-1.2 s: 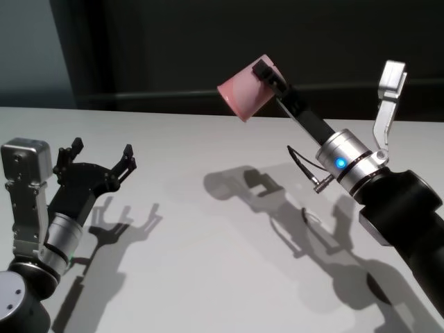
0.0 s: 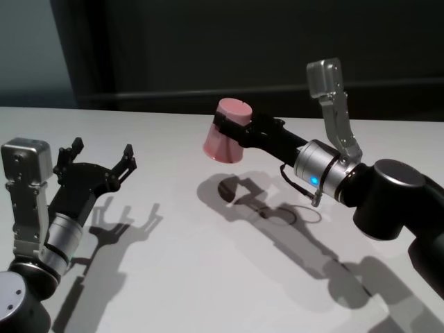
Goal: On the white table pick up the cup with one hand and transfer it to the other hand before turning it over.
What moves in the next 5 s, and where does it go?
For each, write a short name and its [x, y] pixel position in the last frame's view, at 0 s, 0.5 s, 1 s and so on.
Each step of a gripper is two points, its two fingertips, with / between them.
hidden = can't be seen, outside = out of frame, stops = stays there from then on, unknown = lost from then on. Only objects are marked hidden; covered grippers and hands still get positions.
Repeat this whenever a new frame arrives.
pink plastic cup: [228, 130] [230, 148] [223, 166] [222, 175] [222, 179] [221, 183] [221, 187] [222, 190] stops
robot's right gripper: [218, 116]/[241, 112] [212, 138]/[236, 128] [206, 156]/[229, 143] [204, 165]/[226, 152] [203, 172]/[226, 159] [203, 177]/[225, 163] [202, 178]/[227, 163] [199, 178]/[229, 161] [202, 166]/[233, 148] [215, 147]/[248, 129] [241, 137]/[277, 120]

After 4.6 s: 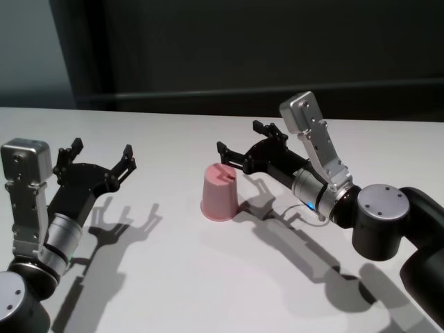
robot's right gripper: [220, 144]/[253, 126] [247, 136]/[284, 120] [273, 142]/[313, 129] [289, 150]/[330, 138] [295, 155]/[336, 145] stops

